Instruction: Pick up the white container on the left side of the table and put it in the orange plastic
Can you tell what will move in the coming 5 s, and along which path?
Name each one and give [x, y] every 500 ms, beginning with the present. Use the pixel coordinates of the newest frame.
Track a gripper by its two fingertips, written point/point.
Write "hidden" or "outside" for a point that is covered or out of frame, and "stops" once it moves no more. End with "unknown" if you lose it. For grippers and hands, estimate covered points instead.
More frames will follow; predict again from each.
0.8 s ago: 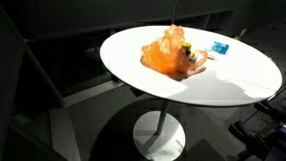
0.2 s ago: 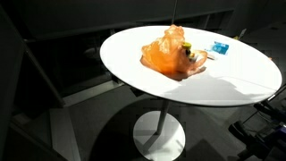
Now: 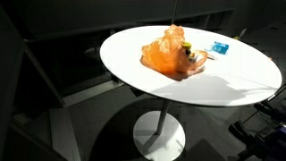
long white box container: [204, 54] [204, 54] [204, 54] [204, 54] [204, 54] [204, 54] [204, 54] [204, 54] [204, 52] [208, 48] [213, 41]
gripper: outside outside [266, 16]/[249, 18] [241, 27]/[227, 30] [233, 35]/[219, 37] [232, 36]/[218, 38] [229, 37]/[215, 40] [220, 47]/[207, 50] [213, 54]/[204, 57] [213, 48]/[206, 50] [222, 42]/[215, 43]

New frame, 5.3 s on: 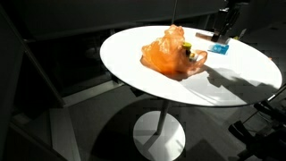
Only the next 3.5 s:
long white box container: [212, 38] [211, 38] [205, 40] [196, 43] [182, 46] hidden hidden hidden
gripper: [219, 41]/[214, 42] [217, 40]/[215, 41] [216, 45]/[214, 46] [204, 45]/[201, 47] [189, 48]/[185, 50] [185, 40]/[178, 42] [198, 30]/[189, 30] [228, 10]/[215, 11]

